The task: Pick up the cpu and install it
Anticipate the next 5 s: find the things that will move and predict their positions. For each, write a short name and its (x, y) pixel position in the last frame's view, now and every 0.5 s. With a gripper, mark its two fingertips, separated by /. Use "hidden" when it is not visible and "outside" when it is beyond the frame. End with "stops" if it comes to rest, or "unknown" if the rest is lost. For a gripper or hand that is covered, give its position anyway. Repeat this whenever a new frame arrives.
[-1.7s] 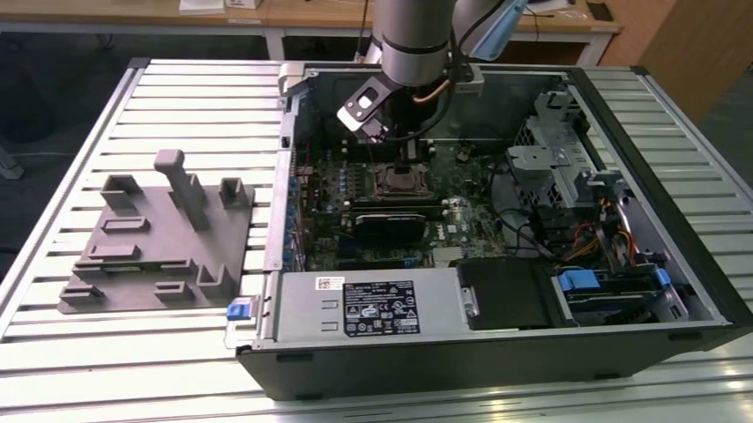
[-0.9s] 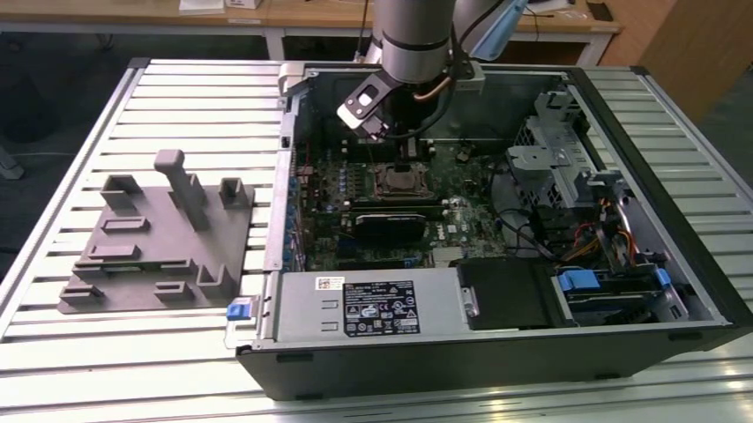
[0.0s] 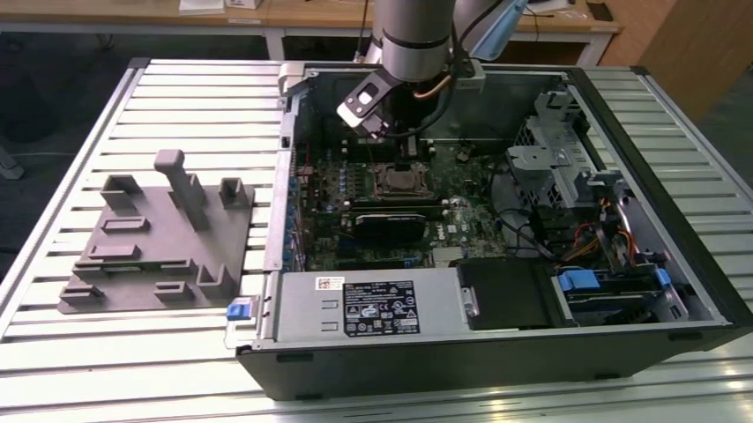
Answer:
gripper: (401, 174)/(401, 174) (401, 174)/(401, 173) (401, 173)/(401, 173) (401, 173)/(401, 173) (401, 172)/(401, 172) (402, 170)/(402, 170) (402, 167)/(402, 167) (403, 163)/(403, 162) (403, 159)/(403, 158) (404, 154)/(404, 153) (405, 150)/(405, 150)

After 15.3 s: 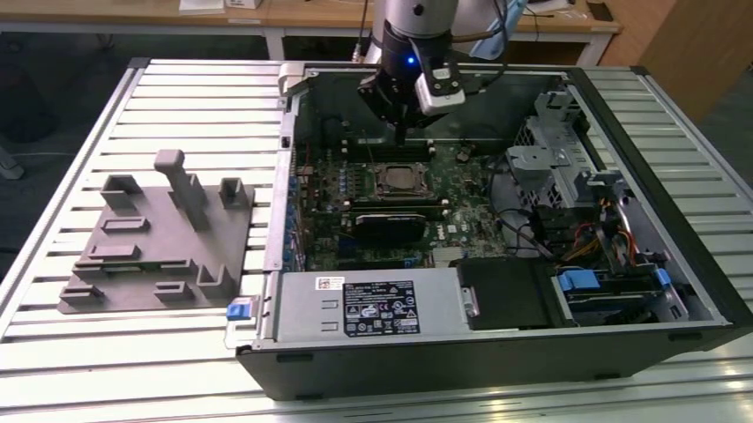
gripper: (399, 149)/(398, 148) (398, 149)/(398, 149) (398, 149)/(397, 149) (395, 150)/(394, 150) (393, 150)/(392, 150) (391, 150)/(390, 150) (388, 150)/(388, 150) stops

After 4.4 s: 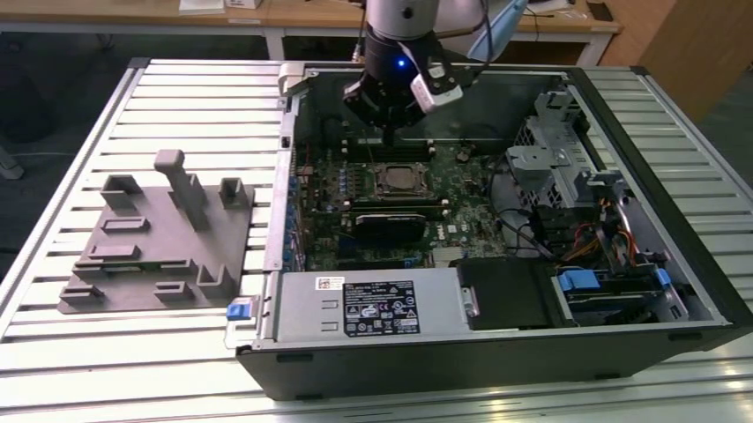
gripper: (386, 150)/(386, 150) (384, 150)/(384, 150) (377, 150)/(377, 150) (371, 151)/(370, 151) (366, 151)/(366, 151) (363, 150)/(362, 150) (361, 149)/(360, 149) (360, 148)/(359, 148) (358, 146)/(357, 146) stops

